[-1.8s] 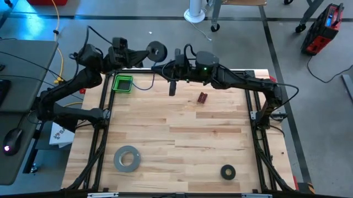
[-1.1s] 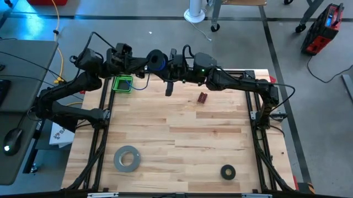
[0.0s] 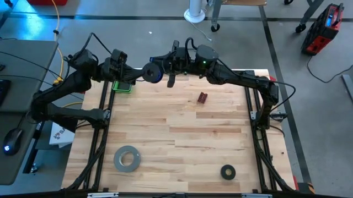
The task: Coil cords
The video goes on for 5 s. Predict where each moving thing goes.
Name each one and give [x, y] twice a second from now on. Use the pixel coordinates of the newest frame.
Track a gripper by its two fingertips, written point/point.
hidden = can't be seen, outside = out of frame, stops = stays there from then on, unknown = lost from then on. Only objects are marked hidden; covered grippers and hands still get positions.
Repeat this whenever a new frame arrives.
black spool: [152, 73] [151, 76] [148, 74] [147, 68] [145, 62] [142, 58] [141, 53] [134, 50] [134, 50] [130, 50] [128, 50]
blue cord: [149, 73] [147, 72] [146, 71] [147, 68] [149, 67] [149, 68] [155, 59] [156, 57] [157, 61] [152, 59] [149, 58]
robot's left gripper: [145, 75]/[145, 75] [143, 78]/[143, 78] [140, 77]/[140, 77] [140, 73]/[140, 73] [136, 62]/[136, 62] [134, 56]/[134, 56] [134, 53]/[134, 53] [127, 50]/[127, 50] [126, 50]/[126, 50] [123, 50]/[123, 50] [121, 50]/[121, 50]
robot's right gripper: [151, 57]/[151, 57] [152, 58]/[152, 58] [153, 57]/[153, 57] [154, 57]/[154, 57] [155, 57]/[155, 57] [154, 61]/[154, 61] [155, 60]/[156, 55] [158, 64]/[159, 59] stops

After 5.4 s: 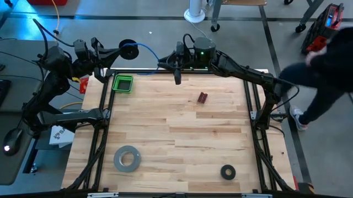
black spool: [129, 50] [136, 46] [146, 50] [147, 54] [152, 62] [152, 69] [149, 74] [147, 78] [144, 90] [144, 83] [146, 79]
blue cord: [149, 58] [148, 67] [143, 74] [140, 76] [141, 77] [142, 76] [141, 74] [141, 71] [154, 103] [149, 91] [172, 88]
robot's left gripper: [121, 50]/[121, 50] [128, 45]/[128, 45] [137, 45]/[137, 45] [139, 48]/[139, 48] [146, 54]/[146, 54] [147, 64]/[147, 64] [141, 69]/[141, 69] [139, 75]/[139, 75] [137, 83]/[137, 83] [136, 77]/[136, 77] [140, 74]/[140, 74]
robot's right gripper: [158, 64]/[159, 61] [155, 71]/[155, 71] [147, 76]/[147, 76] [143, 75]/[143, 75] [143, 73]/[143, 73] [144, 66]/[144, 66] [146, 59]/[146, 59] [147, 59]/[147, 59] [150, 55]/[150, 55] [167, 52]/[167, 52] [186, 54]/[186, 52]

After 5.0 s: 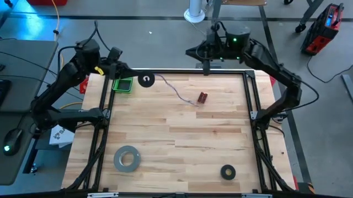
black spool: [146, 79] [147, 76] [147, 69] [151, 63] [152, 60] [152, 60] [152, 60] [153, 60] [154, 59] [155, 58] [161, 59]
blue cord: [172, 88] [153, 83] [170, 81] [160, 81] [167, 78] [166, 73] [167, 82] [167, 81] [167, 80] [164, 80] [157, 87]
robot's left gripper: [140, 74]/[140, 74] [141, 72]/[141, 72] [139, 67]/[139, 67] [144, 60]/[144, 60] [144, 58]/[144, 58] [144, 58]/[144, 58] [144, 58]/[144, 58] [145, 58]/[145, 58] [145, 58]/[145, 58] [146, 55]/[146, 55] [155, 54]/[155, 54]
robot's right gripper: [186, 54]/[186, 52] [190, 76]/[190, 70] [180, 88]/[180, 83] [171, 80]/[172, 74] [171, 85]/[171, 79] [175, 81]/[176, 75] [174, 85]/[174, 79] [172, 80]/[174, 74] [171, 79]/[171, 76] [169, 79]/[169, 79] [160, 83]/[160, 83]

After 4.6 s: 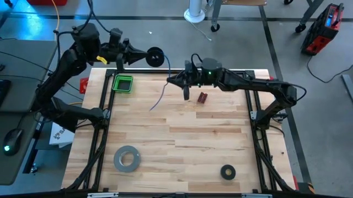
black spool: [155, 57] [163, 60] [162, 59] [155, 58] [146, 62] [144, 66] [145, 61] [145, 53] [152, 49] [162, 47] [171, 55]
blue cord: [164, 80] [156, 89] [152, 90] [155, 86] [161, 75] [167, 67] [171, 66] [175, 67] [170, 72] [160, 80] [154, 83]
robot's left gripper: [147, 55]/[147, 55] [155, 55]/[155, 55] [155, 52]/[155, 52] [147, 54]/[147, 54] [137, 56]/[137, 56] [137, 63]/[137, 63] [136, 64]/[136, 64] [137, 51]/[137, 51] [138, 36]/[138, 36] [152, 35]/[152, 35] [164, 52]/[164, 52]
robot's right gripper: [167, 80]/[167, 80] [160, 84]/[160, 84] [156, 84]/[156, 84] [157, 86]/[157, 86] [167, 74]/[167, 74] [179, 61]/[179, 61] [188, 55]/[188, 55] [189, 66]/[189, 66] [182, 77]/[182, 77] [158, 85]/[158, 85] [154, 78]/[154, 78]

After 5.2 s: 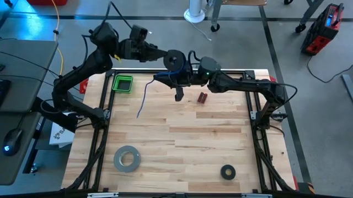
black spool: [175, 61] [170, 70] [165, 78] [158, 84] [152, 79] [148, 65] [146, 62] [146, 60] [141, 59] [137, 58] [135, 58]
blue cord: [153, 83] [153, 83] [152, 79] [153, 74] [154, 78] [156, 76] [156, 81] [160, 68] [158, 68] [156, 68] [154, 68]
robot's left gripper: [166, 53]/[166, 53] [166, 63]/[166, 63] [157, 68]/[157, 68] [152, 77]/[152, 77] [146, 73]/[146, 73] [141, 62]/[141, 62] [140, 55]/[140, 55] [140, 53]/[140, 53] [131, 52]/[131, 52] [129, 52]/[129, 52] [128, 51]/[128, 51]
robot's right gripper: [154, 78]/[154, 78] [155, 68]/[155, 68] [157, 63]/[157, 63] [161, 57]/[161, 57] [162, 64]/[162, 64] [163, 66]/[163, 66] [161, 74]/[161, 73] [162, 75]/[161, 73] [162, 79]/[161, 76] stops

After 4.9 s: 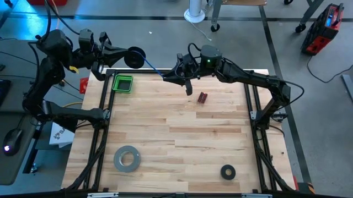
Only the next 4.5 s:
black spool: [135, 58] [135, 58] [133, 89] [131, 120] [131, 134] stops
blue cord: [154, 68] [154, 68] [161, 89] [168, 111] [171, 120] stops
robot's left gripper: [128, 51]/[128, 51] [128, 51]/[128, 51] [132, 43]/[132, 43] [141, 81]/[141, 81] [139, 113]/[139, 113] [123, 120]/[128, 123] [122, 130]/[129, 131] [124, 135]/[132, 133] [124, 132]/[130, 131] [127, 132]/[129, 132]
robot's right gripper: [163, 79]/[163, 76] [163, 80]/[163, 78] [159, 86]/[159, 86] [163, 88]/[163, 88] [179, 95]/[179, 93] [189, 99]/[192, 93] stops

